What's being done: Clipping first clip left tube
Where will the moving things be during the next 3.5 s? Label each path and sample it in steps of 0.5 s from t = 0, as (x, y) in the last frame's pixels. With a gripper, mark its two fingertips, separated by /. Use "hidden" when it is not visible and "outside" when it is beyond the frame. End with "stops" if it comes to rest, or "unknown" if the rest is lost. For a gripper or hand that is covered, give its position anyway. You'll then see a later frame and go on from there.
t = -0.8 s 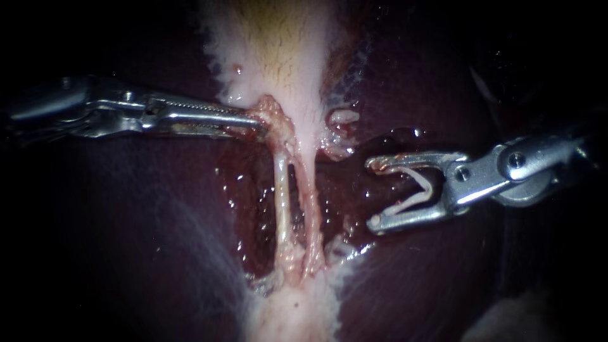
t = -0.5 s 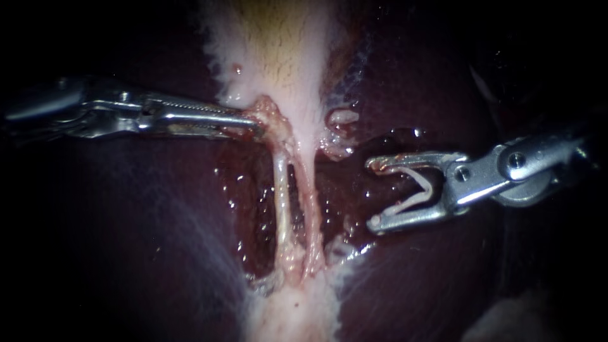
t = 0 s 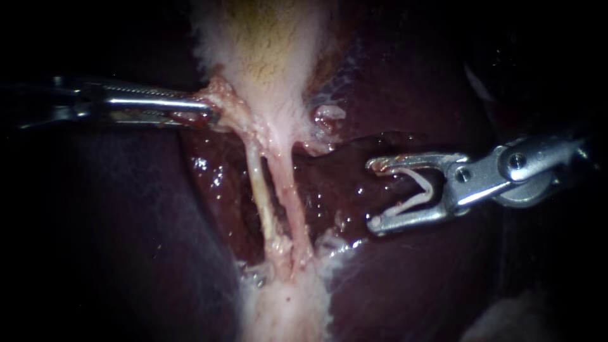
white polymer clip: (407, 194) (396, 198) (341, 224) (313, 227) (294, 225) (281, 233) (271, 258) (257, 276)
pale tubular tissue: (260, 193) (255, 191) (255, 192) (254, 192) (253, 192) (253, 194) (253, 201) (249, 211)
right gripper: (368, 164)/(371, 226) (357, 167)/(359, 230) (304, 197)/(307, 258) (281, 203)/(282, 260) (265, 201)/(265, 255) (250, 211)/(252, 263) (233, 239)/(241, 291) (218, 259)/(230, 313)

